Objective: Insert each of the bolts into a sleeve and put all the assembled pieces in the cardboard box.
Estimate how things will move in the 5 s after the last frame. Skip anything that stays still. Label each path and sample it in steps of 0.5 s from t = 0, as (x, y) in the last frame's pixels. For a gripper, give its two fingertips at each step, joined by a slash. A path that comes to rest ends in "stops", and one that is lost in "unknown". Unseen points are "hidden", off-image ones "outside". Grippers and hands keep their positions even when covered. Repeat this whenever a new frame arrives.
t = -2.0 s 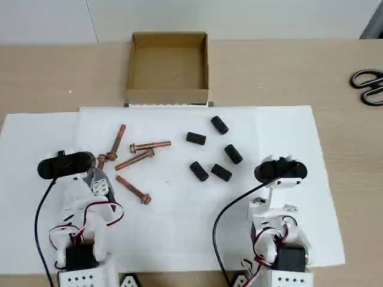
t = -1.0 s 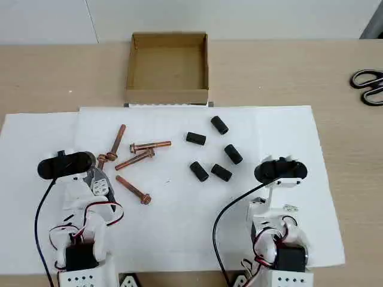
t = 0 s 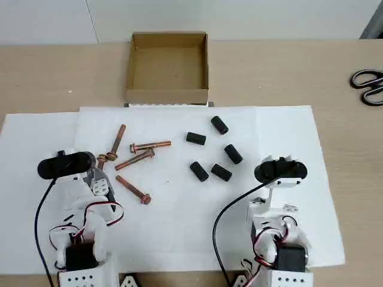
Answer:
left gripper: (92, 167)/(96, 167) (92, 167)/(96, 167) (92, 167)/(96, 167) (92, 167)/(96, 167) (92, 167)/(96, 167) (92, 167)/(97, 167) (98, 167)/(103, 167) (113, 172)/(120, 173) (114, 172)/(125, 175) (115, 172)/(131, 178) (115, 174)/(133, 180)
right gripper: (267, 176)/(272, 176) (263, 176)/(268, 175) (261, 176)/(267, 175) (260, 176)/(266, 175) (264, 173)/(270, 173) (270, 170)/(276, 169) (269, 166)/(277, 165) (257, 160)/(268, 157) (244, 157)/(256, 152) (230, 154)/(244, 147) (225, 155)/(240, 148)

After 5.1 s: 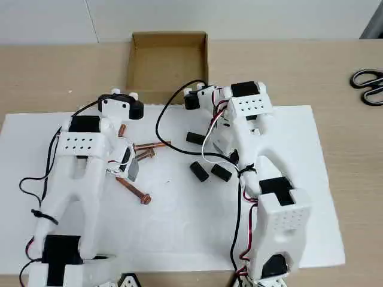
black sleeve: (233, 154) (234, 154) (239, 155) (253, 150) (276, 149) (275, 149) (275, 149) (272, 149) (269, 150) (269, 153) (269, 155)
left gripper: (115, 174)/(133, 180) (115, 174)/(133, 181) (114, 171)/(132, 177) (111, 159)/(127, 165) (117, 156)/(130, 166) (130, 157)/(142, 168) (133, 157)/(145, 169) (141, 152)/(153, 164) (147, 148)/(158, 161) (141, 153)/(152, 165) (137, 156)/(146, 170)
right gripper: (224, 156)/(239, 149) (228, 158)/(239, 151) (233, 157)/(243, 151) (247, 152)/(257, 146) (270, 151)/(280, 146) (269, 151)/(279, 146) (269, 151)/(279, 146) (266, 150)/(276, 146) (263, 151)/(274, 147) (263, 154)/(274, 150) (263, 156)/(274, 152)

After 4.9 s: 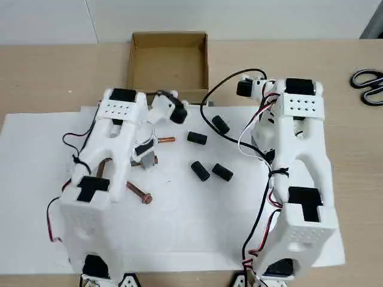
copper flange bolt: (139, 162) (140, 162) (140, 155) (134, 129) (128, 128) (132, 137) (149, 149) (167, 159) (175, 171) (181, 188) (182, 194)
black sleeve: (269, 155) (269, 155) (269, 152) hidden (259, 172) hidden (196, 184) (191, 188) (190, 192) hidden hidden
left gripper: (137, 155)/(147, 169) (138, 157)/(146, 171) (140, 149)/(145, 159) (133, 120)/(140, 125) (125, 115)/(135, 116) (123, 128)/(137, 127) (138, 143)/(152, 139) (158, 153)/(170, 148) (167, 164)/(179, 160) (174, 181)/(185, 177) (175, 187)/(187, 183)
right gripper: (263, 156)/(274, 152) (263, 156)/(274, 152) (262, 154)/(272, 150) (251, 157)/(262, 153) (250, 176)/(262, 170) (225, 177)/(236, 172) (196, 186)/(209, 178) (184, 191)/(197, 183) (181, 194)/(195, 186) (181, 200)/(192, 191) (180, 202)/(190, 193)

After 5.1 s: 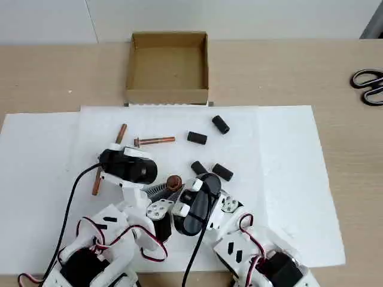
copper flange bolt: (182, 194) (183, 194) (191, 195) (199, 188) (216, 163) (212, 105) (195, 62) (190, 54) (190, 58) (190, 61) (190, 63)
black sleeve: hidden hidden hidden hidden (216, 161) (212, 104) (195, 61) (189, 54) (189, 58) (189, 63) (189, 65)
left gripper: (175, 188)/(187, 184) (172, 182)/(190, 187) (157, 168)/(170, 184) (138, 160)/(145, 161) (123, 165)/(129, 165) stops
right gripper: (180, 202)/(190, 193) (181, 202)/(190, 193) (186, 200)/(196, 192) (193, 192)/(205, 185) (208, 163)/(221, 159) (206, 108)/(218, 103) (189, 65)/(201, 61) (186, 57)/(198, 54) (189, 62)/(203, 59) (192, 67)/(208, 63) (199, 81)/(216, 77)

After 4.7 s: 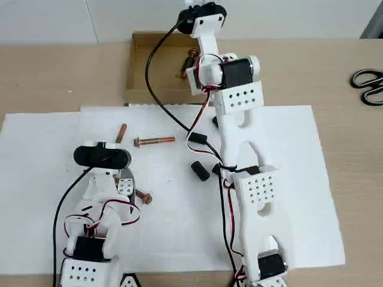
left gripper: (123, 166)/(128, 166) (123, 166)/(128, 166) (123, 166)/(128, 166) (123, 166)/(128, 166) (123, 166)/(128, 166) (123, 166)/(128, 166) (123, 166)/(128, 166) (115, 166)/(123, 167) (105, 167)/(116, 168) (95, 168)/(109, 171) (89, 171)/(103, 174)
right gripper: (193, 69)/(209, 65) (203, 89)/(220, 86) (214, 110)/(230, 106) (212, 122)/(227, 117) (213, 130)/(226, 122) (216, 130)/(226, 123) (214, 121)/(225, 116) (238, 138)/(249, 134) (269, 161)/(280, 160) (289, 179)/(299, 180) (290, 187)/(301, 188)

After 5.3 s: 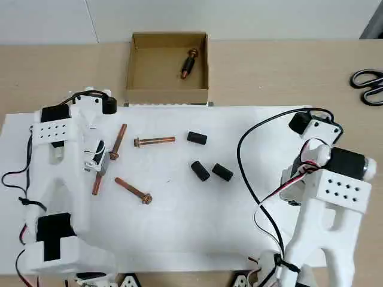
copper flange bolt: (99, 174) (99, 174) (99, 174) (92, 163) (84, 139) (102, 133) (130, 145) (150, 156) (164, 163) stops
black sleeve: hidden hidden hidden hidden (287, 171) (282, 173) hidden hidden (186, 182) (184, 182) (180, 185)
left gripper: (89, 171)/(103, 175) (92, 169)/(106, 174) (95, 167)/(108, 172) (91, 155)/(100, 159) (81, 130)/(91, 132) (95, 124)/(107, 122) (118, 136)/(131, 131) (137, 149)/(149, 142) (152, 155)/(164, 149) stops
right gripper: (290, 189)/(300, 190) (290, 189)/(300, 190) (290, 189)/(300, 190) (287, 182)/(299, 183) (280, 174)/(293, 173) (254, 180)/(268, 175) (211, 188)/(223, 180) (188, 191)/(198, 183) (182, 188)/(191, 180) (181, 188)/(190, 179) (177, 192)/(186, 183)

